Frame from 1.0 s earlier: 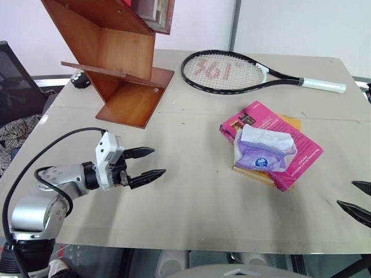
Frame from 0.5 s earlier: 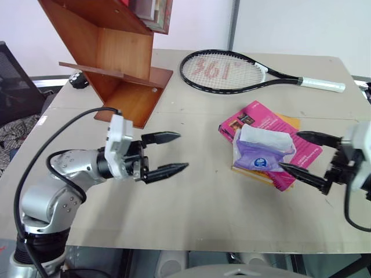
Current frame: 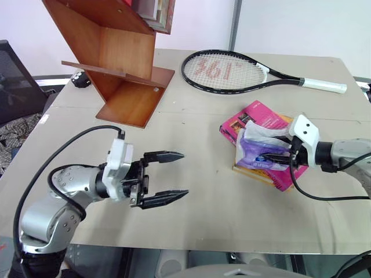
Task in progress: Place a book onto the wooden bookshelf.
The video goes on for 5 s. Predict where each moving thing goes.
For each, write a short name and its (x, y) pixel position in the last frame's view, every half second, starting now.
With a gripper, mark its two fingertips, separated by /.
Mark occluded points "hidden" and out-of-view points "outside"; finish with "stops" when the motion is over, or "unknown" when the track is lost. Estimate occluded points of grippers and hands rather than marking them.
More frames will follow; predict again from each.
purple tissue pack: (266, 147) (317, 118) (346, 142) (346, 144) (347, 145) (349, 146) (348, 147) (348, 147) (354, 151) stops
pink book: (271, 144) (272, 144) (267, 142) (268, 142) (267, 141) (252, 134) (252, 134) (252, 134) (257, 136) (259, 136) (226, 90)
yellow book: (267, 148) (269, 148) (263, 146) (265, 146) (265, 146) (259, 143) (259, 143) (259, 143) (264, 145) stops
left gripper: (185, 156)/(189, 191) (189, 149)/(192, 187) (204, 114)/(211, 149) (200, 129)/(209, 160) (192, 142)/(202, 169) (184, 147)/(195, 173) (194, 147)/(209, 150) (230, 131)/(221, 145) (238, 123)/(233, 139) (241, 120)/(237, 134) (214, 78)/(212, 91)
right gripper: (270, 137)/(260, 155) (325, 118)/(321, 122) (351, 138)/(348, 144) (335, 146)/(330, 150) (297, 159)/(294, 162) (281, 149)/(278, 152) (315, 157)/(313, 159) (311, 144)/(304, 150) (308, 160)/(288, 190) (318, 159)/(294, 188) (303, 149)/(283, 177)

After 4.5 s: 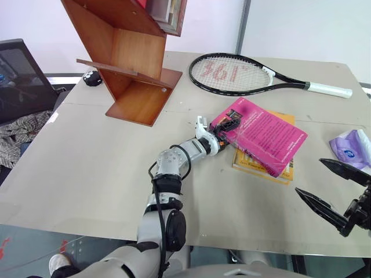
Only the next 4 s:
purple tissue pack: (354, 151) (353, 150) (352, 149) (351, 148) (351, 148) (352, 150) hidden (347, 147) (347, 147)
pink book: (259, 136) (226, 90) (193, 43) (157, 9) (136, 32) (122, 53) (112, 64) stops
left gripper: (241, 120)/(237, 134) (214, 78)/(212, 91) (186, 36)/(188, 49) (155, 3)/(160, 19) (132, 24)/(133, 41) (118, 43)/(115, 61) (131, 52)/(135, 89) (170, 87)/(173, 128) (204, 136)/(214, 160)
right gripper: (318, 159)/(294, 188) (303, 149)/(283, 177) (288, 139)/(271, 167) (272, 128)/(259, 156) (274, 122)/(259, 152) (281, 108)/(262, 141) (287, 97)/(267, 132) (284, 97)/(267, 129) (297, 141)/(277, 167)

